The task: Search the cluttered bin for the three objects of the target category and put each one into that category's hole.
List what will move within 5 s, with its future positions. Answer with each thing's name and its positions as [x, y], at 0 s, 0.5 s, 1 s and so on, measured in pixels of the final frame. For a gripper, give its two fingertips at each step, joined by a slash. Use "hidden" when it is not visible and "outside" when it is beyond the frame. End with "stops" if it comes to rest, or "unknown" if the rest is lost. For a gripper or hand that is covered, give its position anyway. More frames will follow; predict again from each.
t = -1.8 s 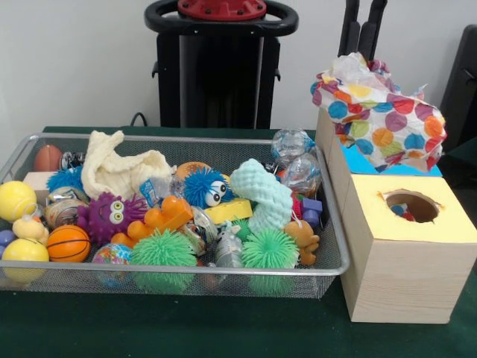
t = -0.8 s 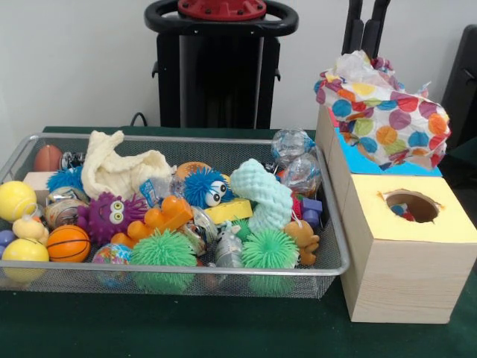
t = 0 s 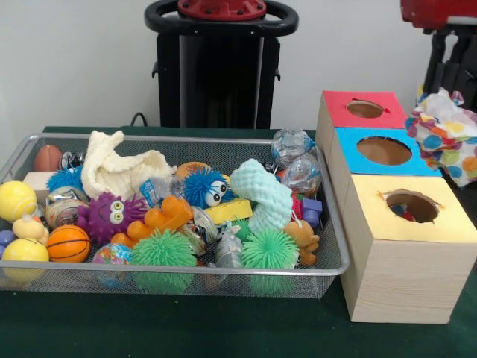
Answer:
crumpled polka-dot paper: [450, 138] [444, 178] [393, 208] [348, 219] [348, 224] [388, 198] [411, 187] [418, 193] [420, 197] [449, 189] [468, 194]
gripper: [437, 96]/[437, 96] [419, 139]/[419, 139] [361, 164]/[361, 164] [317, 184]/[317, 184] [342, 177]/[342, 177] [385, 144]/[385, 144] [401, 132]/[401, 132] [388, 160]/[388, 160] [382, 178]/[382, 178] [426, 161]/[426, 161] [464, 177]/[464, 177]

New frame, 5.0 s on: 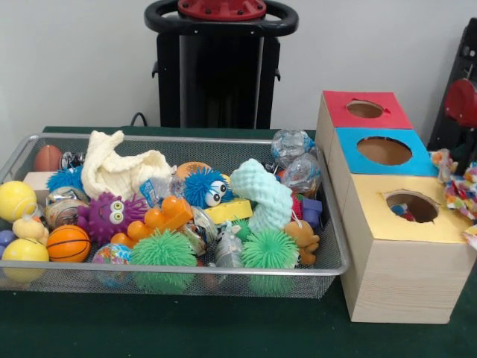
crumpled polka-dot paper: [468, 194] [470, 238] [470, 272] [465, 268] hidden hidden hidden [468, 191] [457, 214] [441, 234] [393, 242]
gripper: [466, 187]/[466, 187] [467, 234]/[467, 234] [474, 236]/[474, 236] outside outside outside outside [459, 129]/[459, 129] [441, 146]/[441, 146] [428, 174]/[428, 174] [340, 166]/[340, 166]

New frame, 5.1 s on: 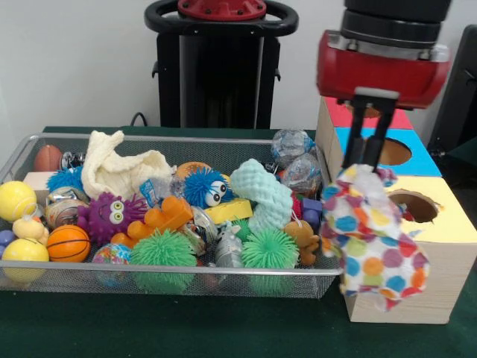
crumpled polka-dot paper: [370, 239] [305, 198] [341, 169] [386, 175] [401, 196] [392, 208] [406, 202] [435, 197] [433, 205] [433, 212] [438, 219]
gripper: [349, 169]/[349, 169] [290, 132]/[290, 132] [330, 110]/[330, 110] [383, 110]/[383, 110] [373, 155]/[373, 155] [354, 198]/[354, 198] [368, 183]/[368, 183] [403, 168]/[403, 168] [391, 193]/[391, 193] [387, 216]/[387, 216] [387, 247]/[387, 247]

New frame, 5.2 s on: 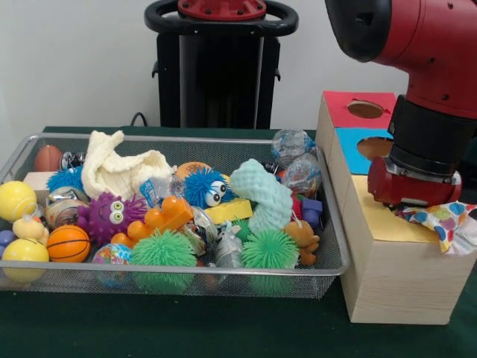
crumpled polka-dot paper: [440, 222] [440, 222] [440, 222] [440, 223] [440, 223] [437, 219] [436, 203] [438, 211] stops
gripper: [387, 247]/[387, 247] [378, 248]/[378, 248] [384, 250]/[381, 249] [385, 250]/[380, 249] [387, 248]/[382, 248] [392, 231]/[384, 231] [404, 188]/[391, 188] [398, 176]/[363, 173] [390, 166]/[356, 163] [407, 56]/[369, 51] outside

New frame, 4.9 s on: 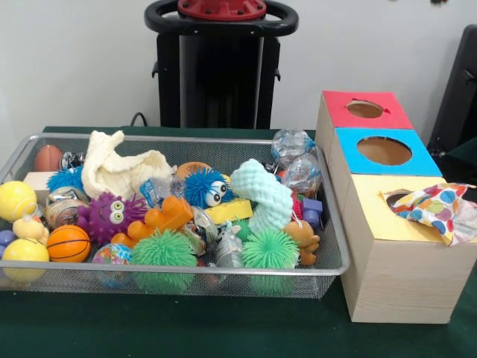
gripper: outside outside outside [409, 46]/[409, 46] [401, 116]/[401, 116] [382, 146]/[382, 146] [405, 133]/[405, 133] outside outside outside [452, 229]/[452, 229]

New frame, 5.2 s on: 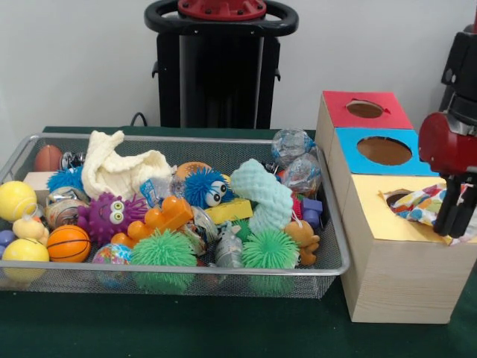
gripper: [443, 232]/[443, 232] [422, 217]/[422, 217] [410, 194]/[410, 194] [416, 186]/[416, 186] [435, 182]/[408, 177] [445, 175]/[410, 167] [432, 194]/[399, 187] [443, 219]/[414, 215] outside/[470, 184] outside outside

